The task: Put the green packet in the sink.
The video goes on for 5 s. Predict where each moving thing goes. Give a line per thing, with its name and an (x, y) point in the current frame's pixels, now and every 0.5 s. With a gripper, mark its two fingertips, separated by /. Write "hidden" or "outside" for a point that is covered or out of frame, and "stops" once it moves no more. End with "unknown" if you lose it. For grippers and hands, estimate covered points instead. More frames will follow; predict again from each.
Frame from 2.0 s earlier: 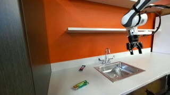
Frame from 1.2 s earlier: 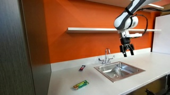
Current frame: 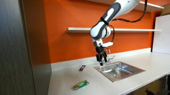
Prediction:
gripper: (106, 62)/(102, 65) (102, 66)/(98, 69) (99, 70)/(94, 74) (90, 74)/(83, 78) (87, 79)/(79, 83) (87, 78)/(79, 82) (87, 78)/(79, 82) (88, 79)/(79, 82) (87, 80)/(76, 82) (88, 80)/(78, 81) (87, 82)/(78, 81)

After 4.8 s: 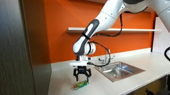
green snack packet: (81, 85) (81, 85) (81, 85) (81, 85) (81, 85) (81, 85) (81, 85) (80, 85) (80, 84) (79, 81) (82, 77)
gripper: (88, 81)/(78, 81) (88, 83)/(78, 82) (87, 83)/(78, 81) (88, 83)/(79, 81) (88, 83)/(80, 81) (87, 84)/(79, 83) (86, 85)/(79, 83) (83, 84)/(79, 84) (83, 84)/(79, 84) (82, 81)/(78, 80) (84, 77)/(80, 76)

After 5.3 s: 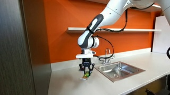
green snack packet: (87, 75) (95, 73) (101, 72) (107, 71) (113, 69) (117, 68) (116, 69) (115, 72) (114, 76) (113, 78) (112, 78)
gripper: (90, 75)/(85, 75) (97, 73)/(93, 74) (103, 72)/(99, 73) (110, 70)/(105, 71) (115, 68)/(111, 69) (118, 68)/(115, 68) (118, 69)/(114, 69) (116, 72)/(113, 73) (115, 76)/(112, 76) (114, 79)/(111, 79) (114, 77)/(109, 78)

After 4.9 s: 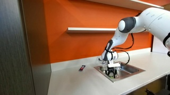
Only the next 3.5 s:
gripper: (114, 78)/(109, 79) (114, 74)/(107, 74) (113, 70)/(106, 71) (114, 69)/(107, 70) (116, 70)/(108, 71) (118, 71)/(110, 73) (120, 72)/(112, 75) (120, 73)/(112, 75)

